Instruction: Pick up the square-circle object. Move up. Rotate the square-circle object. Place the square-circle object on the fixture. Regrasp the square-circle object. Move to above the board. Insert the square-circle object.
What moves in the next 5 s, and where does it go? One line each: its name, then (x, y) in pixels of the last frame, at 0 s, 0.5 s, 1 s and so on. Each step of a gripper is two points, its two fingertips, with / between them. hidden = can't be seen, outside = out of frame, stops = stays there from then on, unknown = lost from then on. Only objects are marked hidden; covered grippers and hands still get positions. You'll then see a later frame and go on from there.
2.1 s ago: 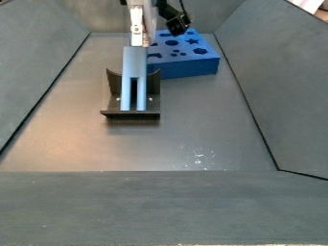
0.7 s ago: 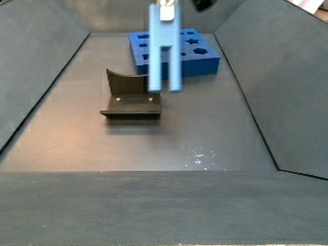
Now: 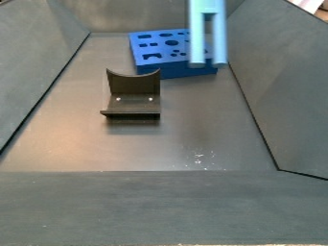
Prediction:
light blue two-pronged square-circle peg: (207, 14) (208, 22) (206, 30) (207, 28) (209, 27) (211, 26) (210, 26) (211, 30) (209, 46) (205, 66) (204, 70)
gripper: (207, 1)/outside (210, 2)/outside (212, 1)/outside outside outside outside outside outside (221, 24)/(201, 24) (215, 53)/(197, 53) (215, 54)/(197, 54)

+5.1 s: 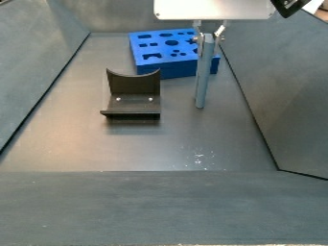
gripper: (215, 54)/(197, 54) (222, 54)/(189, 54) (229, 35)/(187, 34) (233, 21)/(190, 22) (229, 19)/(193, 24) (223, 17)/(199, 27) (215, 16)/(207, 28) (209, 15)/(215, 29) (202, 16)/(223, 29) (196, 16)/(230, 28) (192, 18)/(234, 26)

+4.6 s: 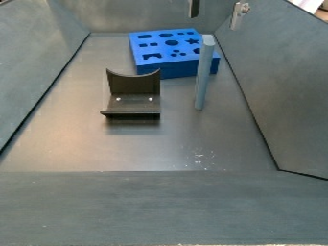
light blue two-pronged square-circle peg: (204, 71) (204, 71) (204, 71) (204, 71) (206, 71) (200, 55) (193, 31) (192, 6) (192, 0) hidden hidden
gripper: (195, 17)/(231, 28) (191, 18)/(234, 26) (190, 20)/(234, 24) (191, 33)/(234, 34) (187, 61)/(227, 61) (191, 46)/(209, 48) (185, 11)/(205, 13) outside outside outside outside

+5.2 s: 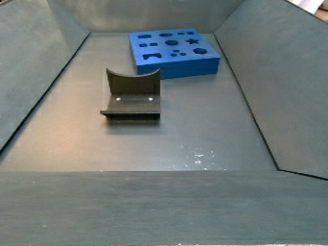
light blue two-pronged square-circle peg: hidden (185, 0) (188, 0) (188, 1) (187, 5) (188, 8) (186, 8) (187, 9) (190, 9) (186, 15) (186, 22)
gripper: outside outside outside outside outside outside outside outside outside (183, 2)/(187, 6) (182, 10)/(186, 13)

